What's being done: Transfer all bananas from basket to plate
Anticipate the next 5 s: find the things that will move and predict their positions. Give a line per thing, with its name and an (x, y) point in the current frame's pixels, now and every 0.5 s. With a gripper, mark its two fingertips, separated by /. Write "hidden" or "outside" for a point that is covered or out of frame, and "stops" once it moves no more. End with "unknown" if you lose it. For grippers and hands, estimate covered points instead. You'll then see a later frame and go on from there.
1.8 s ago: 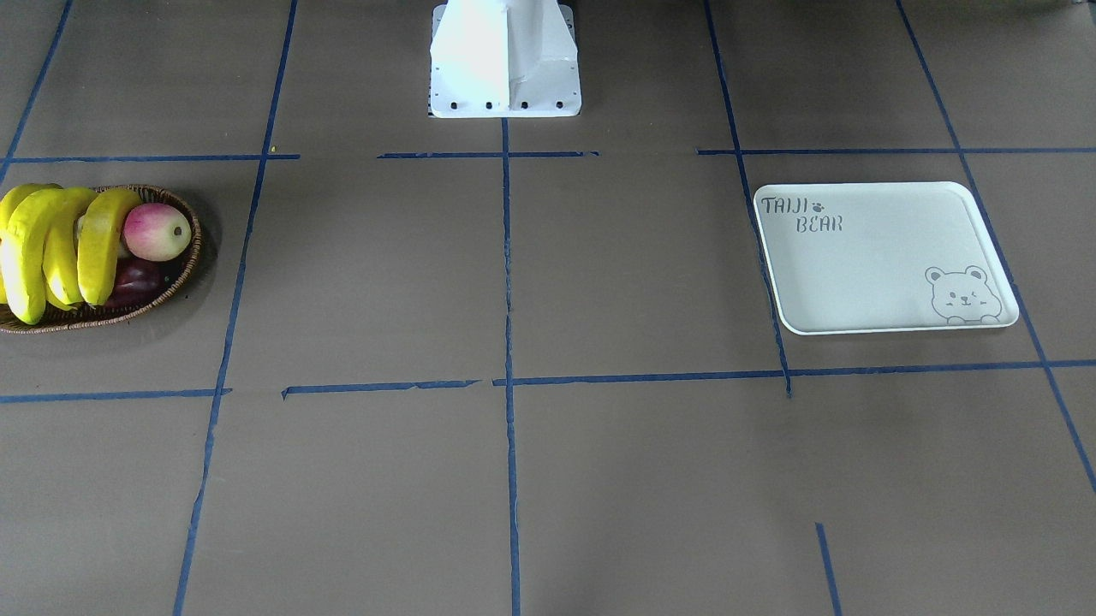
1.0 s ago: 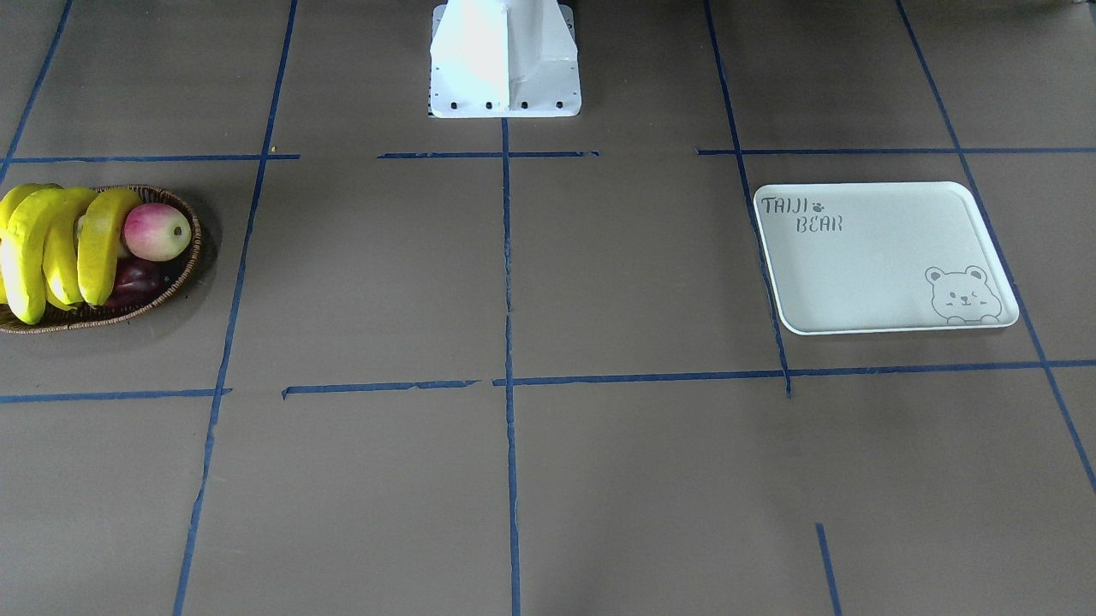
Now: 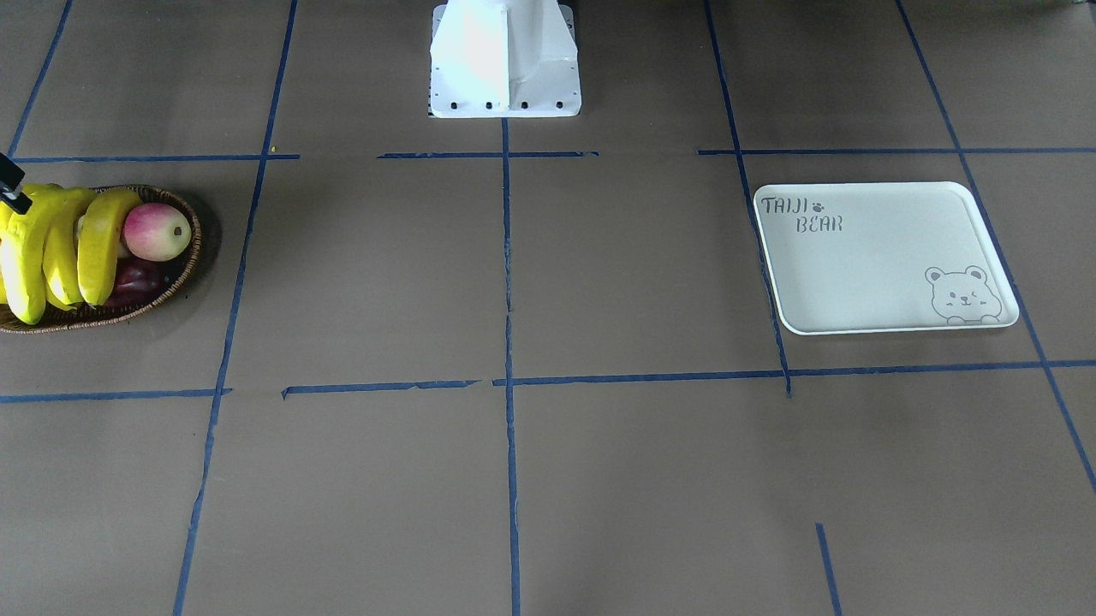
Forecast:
long yellow banana: (27, 253) (27, 253) (27, 253) (27, 253) (25, 252) (22, 249) (69, 251) (145, 255) (222, 258) (311, 250) (399, 243)
robot's left gripper: outside outside outside outside outside outside outside/(1088, 170) outside/(1087, 202) outside/(1031, 221) (997, 251)/(941, 243) (849, 243)/(796, 232)
robot's right gripper: (26, 210)/outside (51, 214)/outside (58, 221)/(5, 214) (58, 225)/(14, 219) (54, 226)/(23, 222) (50, 217)/(24, 216) (19, 205)/outside (96, 213)/(72, 226) (230, 216)/(207, 230) (353, 212)/(330, 224) (432, 202)/(409, 212)

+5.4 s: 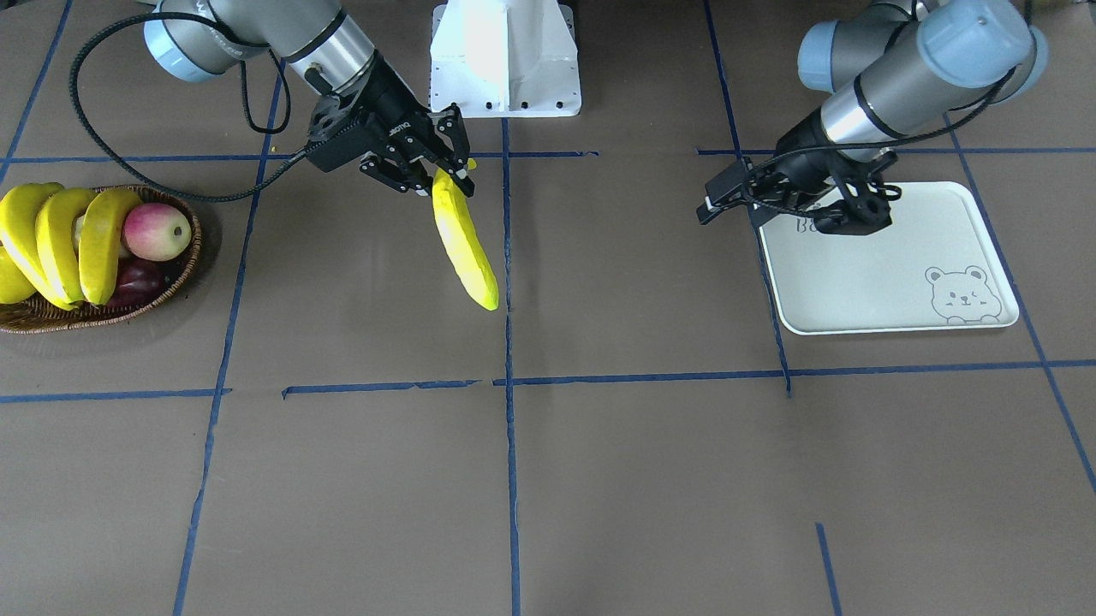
long yellow banana: (462, 238) (505, 231) (541, 222) (559, 211) (561, 206) (563, 200) (577, 201) (599, 205) (632, 210) (755, 221) (867, 233)
robot's left gripper: (747, 221)/(697, 219) (637, 201)/(591, 215) (599, 195)/(555, 210) (583, 201)/(541, 216) (575, 205)/(540, 218) (569, 207)/(541, 217) (561, 210)/(546, 215) (564, 211)/(549, 216) (632, 233)/(619, 241) (761, 250)/(749, 259) (874, 252)/(860, 260)
robot's right gripper: (472, 193)/(450, 203) (512, 185)/(492, 196) (551, 177)/(533, 189) (564, 165)/(546, 178) (566, 160)/(548, 173) (568, 155)/(550, 169) (571, 147)/(552, 162) (579, 109)/(535, 148) (514, 122)/(470, 156) (398, 184)/(350, 203) (266, 214)/(213, 232)

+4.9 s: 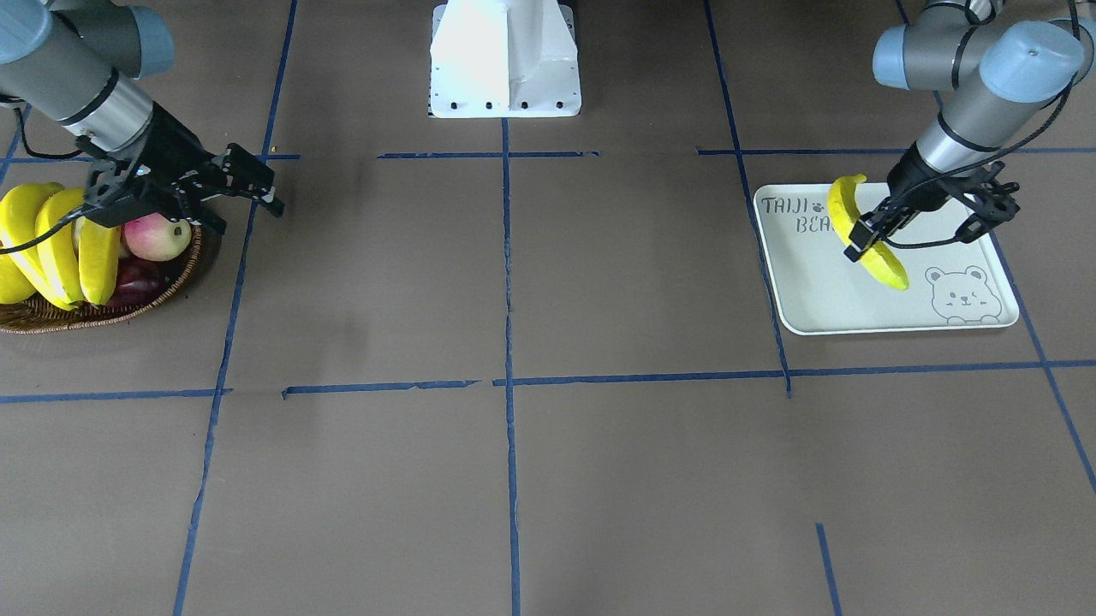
long yellow banana: (861, 231) (905, 246) (949, 261) (973, 269) stops
thick darker yellow banana: (101, 241) (101, 241) (101, 241) (101, 241) (101, 241) (101, 241) (101, 241) (100, 241) (98, 241) (100, 237) (121, 228)
robot's left gripper: (861, 251)/(848, 258) (951, 270)/(936, 277) (983, 274)/(968, 281) (989, 269)/(963, 280) (1021, 244)/(989, 256) stops
robot's right gripper: (281, 213)/(229, 230) (173, 218)/(115, 239) (152, 219)/(92, 239) (151, 219)/(91, 239) (131, 217)/(68, 234) (121, 214)/(59, 226) (127, 211)/(72, 220) (132, 213)/(84, 220) (129, 212)/(87, 218) (122, 211)/(94, 215) (117, 187)/(89, 193)

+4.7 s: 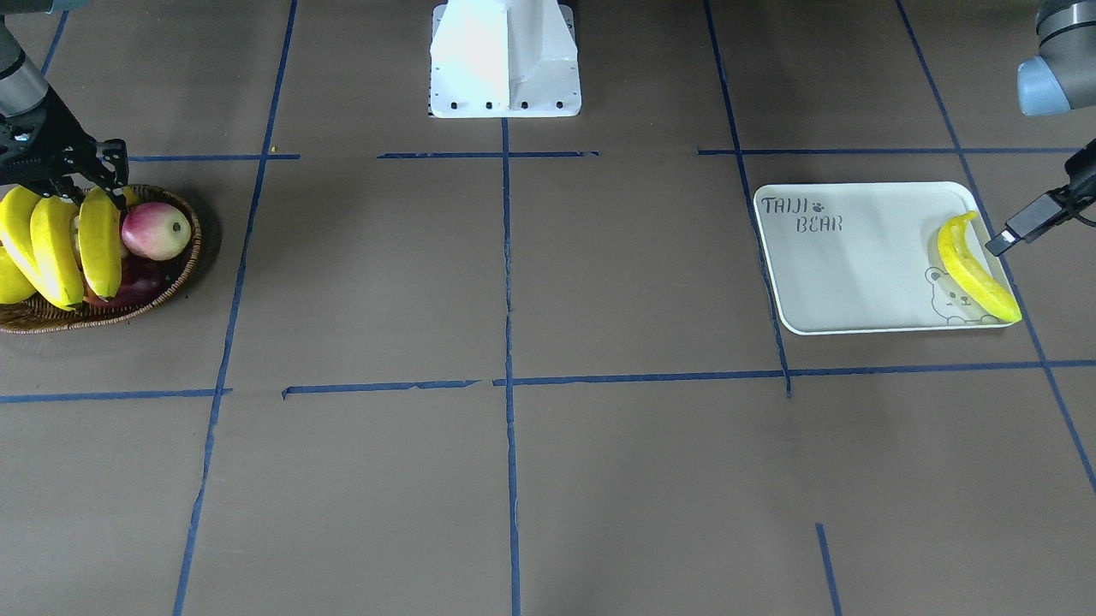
thick darker yellow banana: (101, 236) (130, 225) (162, 214) (321, 208) (474, 202) (529, 202) (570, 201) (588, 199) (606, 202) (623, 205) (743, 227)
robot's left gripper: (1020, 241)/(990, 253) (1009, 242)/(977, 251) (950, 248)/(912, 246) (850, 258)/(812, 255) (743, 254)/(705, 251) (680, 239)/(638, 228) (602, 214)/(557, 201) (584, 211)/(541, 201) (571, 214)/(555, 210) (612, 231)/(597, 229) (748, 263)/(737, 268)
robot's right gripper: (122, 207)/(94, 211) (117, 180)/(89, 187) (185, 177)/(160, 189) (341, 167)/(320, 181) (486, 165)/(465, 180) (554, 170)/(533, 183) (592, 162)/(570, 175) (601, 157)/(579, 171) (604, 151)/(573, 170) (587, 135)/(535, 168) (499, 185)/(443, 203)

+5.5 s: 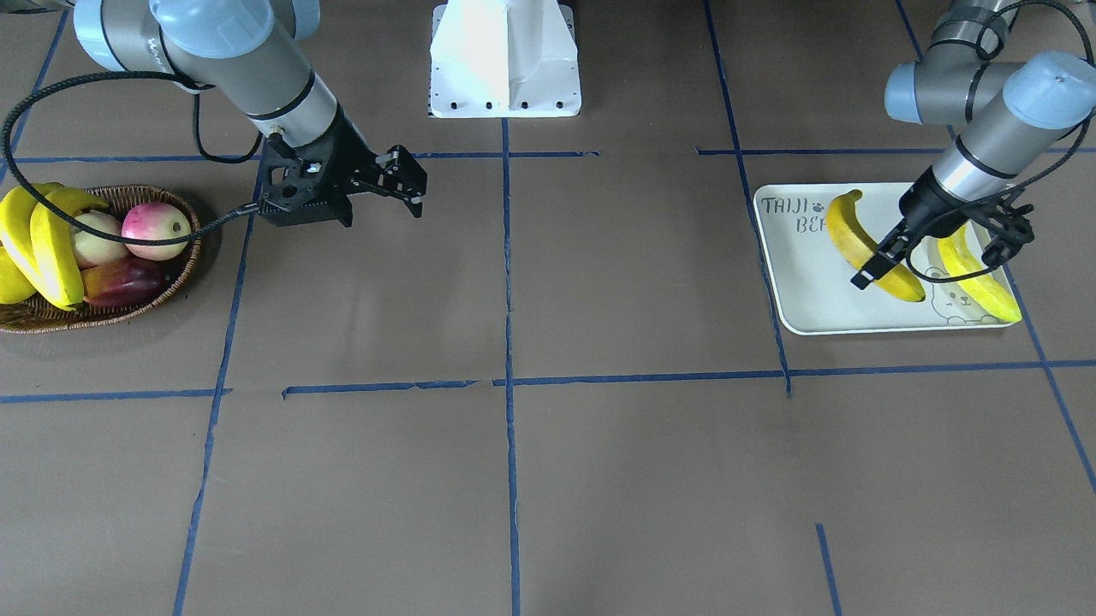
thick darker yellow banana: (865, 248) (913, 257) (946, 265) (945, 269) stops
robot's left gripper: (864, 276)/(856, 285) (938, 285)/(930, 296) (963, 288)/(949, 302) (994, 264)/(966, 292) (937, 242)/(903, 264) (909, 235)/(871, 253) stops
robot's right gripper: (416, 212)/(352, 221) (369, 208)/(303, 217) (367, 207)/(301, 217) (358, 208)/(291, 218) (252, 193)/(183, 209) (146, 183)/(78, 204) (113, 195)/(47, 215) (97, 198)/(32, 217) (90, 207)/(28, 224) (87, 213)/(30, 228) (88, 217)/(41, 229)

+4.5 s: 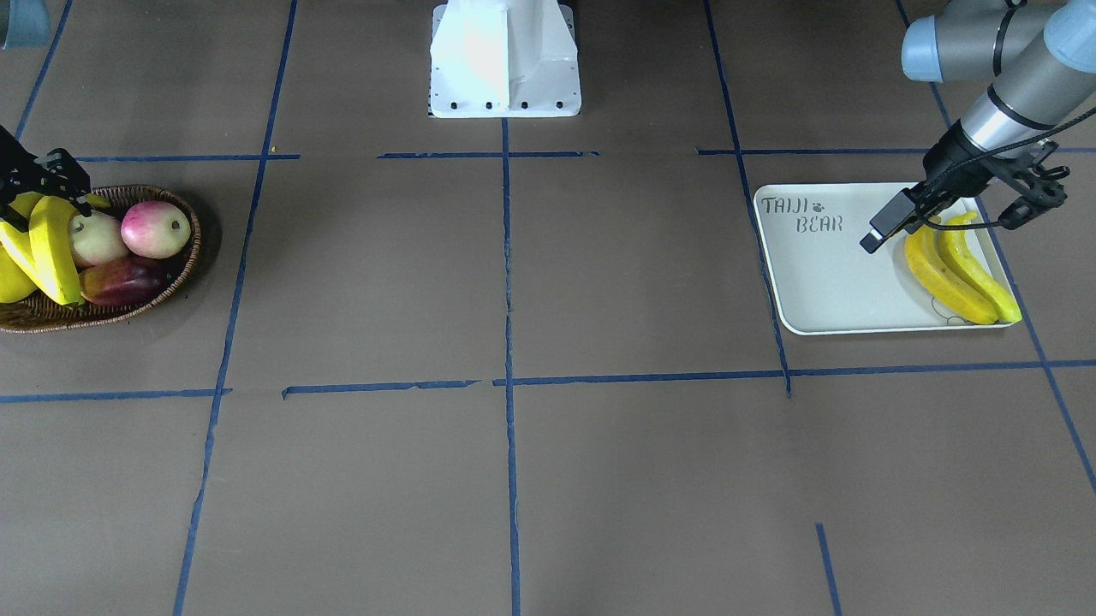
curved yellow banana: (53, 245) (58, 245) (63, 246) (68, 246) (128, 236) (194, 225) (288, 208) (397, 189) (507, 170) (562, 157) (572, 150)
robot's left gripper: (903, 232)/(866, 249) (903, 232)/(865, 249) (903, 232)/(865, 249) (903, 232)/(865, 249) (895, 231)/(857, 247) (847, 236)/(806, 240) (748, 225)/(706, 224) (665, 196)/(622, 192) (618, 177)/(574, 174) (602, 168)/(557, 166) (594, 168)/(554, 168)
robot's right gripper: (87, 213)/(30, 228) (88, 217)/(41, 229) (89, 221)/(55, 230) (86, 223)/(60, 230) (97, 206)/(72, 214) (170, 200)/(147, 212) (364, 174)/(343, 186) (497, 153)/(475, 165) (557, 142)/(535, 154) (578, 126)/(557, 140) (585, 121)/(562, 135)

